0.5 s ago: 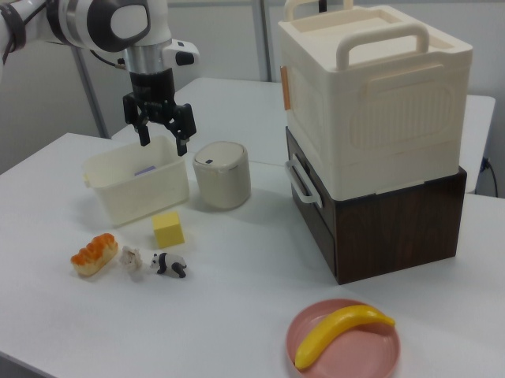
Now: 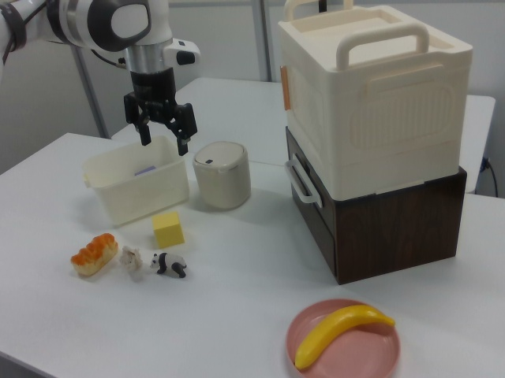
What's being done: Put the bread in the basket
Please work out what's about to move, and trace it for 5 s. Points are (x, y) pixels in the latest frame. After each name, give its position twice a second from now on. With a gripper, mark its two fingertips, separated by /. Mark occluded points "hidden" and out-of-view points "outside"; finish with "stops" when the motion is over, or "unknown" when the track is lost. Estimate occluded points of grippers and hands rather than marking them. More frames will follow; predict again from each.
orange-topped bread loaf: (95, 254) (95, 254) (95, 254) (95, 254) (95, 254) (95, 254) (91, 231) (84, 195) (81, 177) hidden hidden
gripper: (184, 154)/(150, 146) (181, 154)/(147, 145) (148, 166)/(114, 159) (116, 191)/(84, 184) (105, 226)/(76, 220) (106, 256)/(77, 252) (102, 258)/(91, 257) (88, 212)/(82, 212) (102, 171)/(94, 169) (141, 164)/(133, 161) (145, 162)/(126, 152)

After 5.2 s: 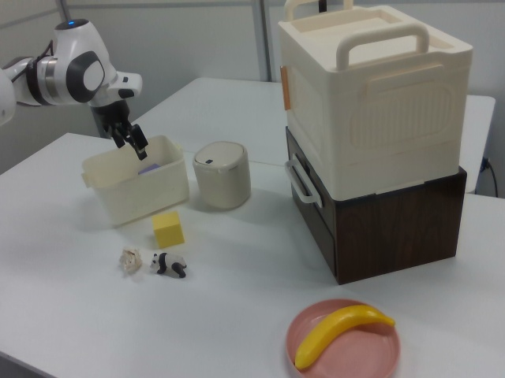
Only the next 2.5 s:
gripper: (145, 159)/(125, 148) (132, 144)/(107, 136) (151, 137)/(116, 132) (179, 144)/(141, 139) (178, 143)/(140, 138) (182, 140)/(149, 132)

